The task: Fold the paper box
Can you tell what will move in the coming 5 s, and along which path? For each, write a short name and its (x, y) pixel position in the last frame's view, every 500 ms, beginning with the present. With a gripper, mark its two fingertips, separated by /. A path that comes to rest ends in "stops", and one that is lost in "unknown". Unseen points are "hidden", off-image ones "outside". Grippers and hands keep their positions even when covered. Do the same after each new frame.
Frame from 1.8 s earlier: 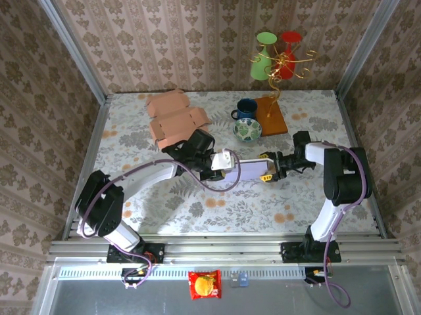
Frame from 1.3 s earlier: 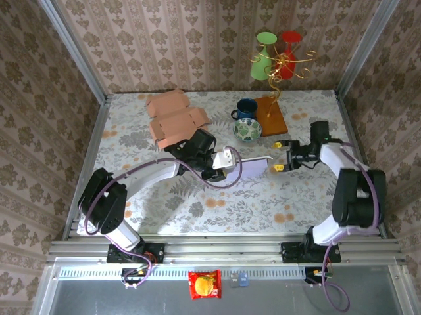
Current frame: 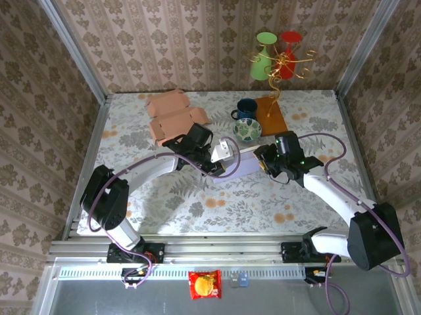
lavender paper box: (237, 164) (237, 165) (237, 165) (237, 165) (236, 167) (232, 168) (228, 171) stops
robot's left gripper: (222, 162)/(224, 170) (222, 162)/(224, 170) (222, 162)/(224, 171) (222, 163)/(224, 170) (220, 164)/(222, 170) (215, 165)/(216, 171) (213, 167)/(214, 173) stops
robot's right gripper: (255, 154)/(260, 162) (256, 155)/(259, 160) (256, 157)/(258, 160) (256, 157)/(259, 161) (263, 141)/(271, 144) (258, 152)/(267, 149) (253, 153)/(260, 149) (252, 157)/(260, 153) (251, 158)/(257, 155) (255, 157)/(258, 155) (257, 157)/(257, 157)

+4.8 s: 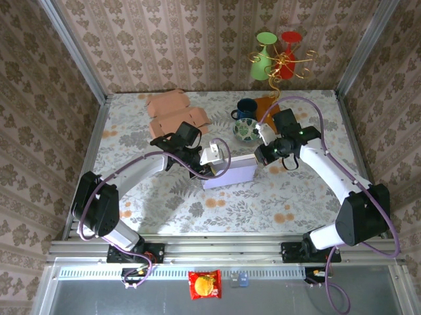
robot's left gripper: (213, 168)/(214, 175) (214, 167)/(215, 173) (214, 168)/(215, 174) (214, 168)/(216, 174) (214, 167)/(216, 173) (212, 163)/(215, 172) (206, 158)/(213, 171) (196, 150)/(203, 156) (192, 160)/(198, 164) (194, 166)/(198, 169) (194, 163)/(198, 166)

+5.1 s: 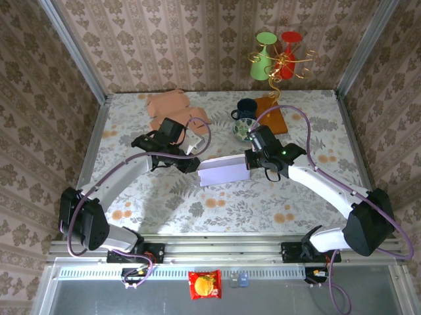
lavender paper box: (223, 170) (223, 170) (224, 169) (224, 169) (224, 170) (224, 170) (225, 171) (227, 175) (229, 176) stops
robot's left gripper: (195, 164)/(198, 166) (197, 164)/(197, 164) (197, 161)/(197, 161) (197, 159)/(197, 159) (198, 160)/(198, 160) (197, 160)/(198, 160) (199, 164)/(199, 164) (200, 169)/(201, 169) (203, 171)/(203, 171) stops
robot's right gripper: (251, 156)/(252, 156) (251, 156)/(252, 156) (251, 156)/(251, 156) (250, 157)/(251, 157) (251, 157)/(251, 157) (250, 156)/(251, 156) (252, 158)/(252, 158) (249, 166)/(256, 166) (254, 166)/(265, 174) (258, 168)/(262, 182) (259, 160)/(259, 173)

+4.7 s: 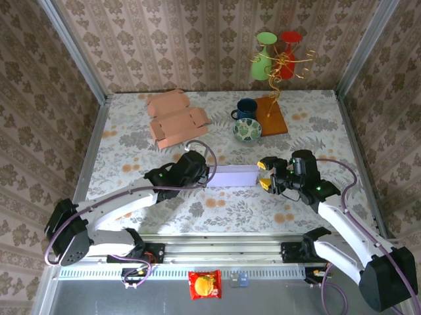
lavender paper box: (232, 176) (233, 176) (232, 176) (231, 175) (231, 175) (231, 175) (231, 175) (232, 175) (233, 175) (236, 179) (239, 184)
robot's left gripper: (204, 169)/(204, 169) (205, 169)/(205, 169) (203, 171)/(207, 172) (194, 164)/(202, 163) (201, 169)/(208, 166) (201, 171)/(206, 168) (203, 173)/(206, 170) (206, 171)/(208, 171) (206, 170)/(208, 170) (207, 171)/(210, 171) (209, 188)/(212, 188)
robot's right gripper: (258, 164)/(260, 179) (258, 162)/(259, 175) (258, 165)/(259, 173) (258, 166)/(258, 172) (258, 167)/(258, 172) (258, 167)/(258, 171) (258, 168)/(259, 172) (259, 168)/(260, 172) (259, 169)/(260, 172) (260, 171)/(264, 182) (262, 186)/(267, 195)

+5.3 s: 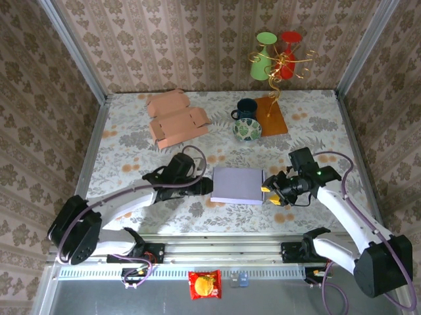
lavender paper box: (237, 186) (246, 184) (254, 182) (268, 179) (287, 175) stops
salmon flat cardboard box blank: (176, 119) (176, 119) (176, 119) (176, 119) (176, 119) (176, 119) (176, 119) (176, 120) (178, 127) (188, 155) (195, 169)
robot's left gripper: (206, 187)/(212, 187) (208, 188)/(214, 186) (217, 189)/(220, 188) (244, 182)/(247, 181) (259, 177)/(264, 176) (212, 132)/(231, 130) (166, 127)/(178, 120) (169, 132)/(180, 126) (173, 143)/(182, 138) (188, 175)/(198, 171) (195, 187)/(206, 183)
robot's right gripper: (263, 190)/(270, 198) (263, 186)/(273, 193) (264, 186)/(273, 192) (274, 176)/(284, 182) (275, 177)/(286, 183) (279, 167)/(290, 173) (266, 158)/(277, 164) (264, 156)/(274, 162) (261, 157)/(271, 162) (251, 164)/(260, 171) (235, 170)/(242, 177)

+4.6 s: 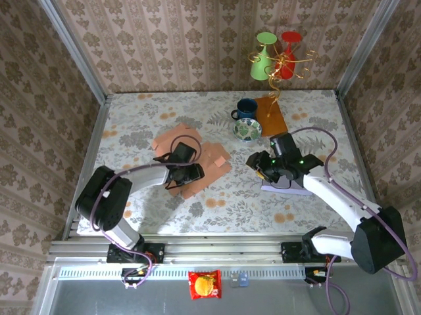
salmon flat cardboard box blank: (191, 161) (196, 171) (196, 171) (196, 171) (196, 171) (196, 171) (196, 168) (196, 162) (197, 156) (198, 153) (203, 152)
robot's left gripper: (190, 179)/(200, 175) (194, 185)/(205, 181) (165, 152)/(188, 150) (154, 175)/(171, 169) (161, 181)/(173, 177) (161, 166)/(169, 163) (166, 169)/(171, 168) (168, 167)/(174, 166) (186, 158)/(201, 168) (185, 165)/(196, 181) (191, 171)/(191, 171)
robot's right gripper: (248, 165)/(256, 172) (234, 170)/(241, 177) (229, 163)/(235, 171) (229, 167)/(235, 175) (229, 166)/(234, 173) (228, 165)/(233, 171) (227, 162)/(231, 168) (229, 164)/(229, 165) (229, 150)/(229, 151) (233, 146)/(233, 147) (236, 148)/(236, 148)

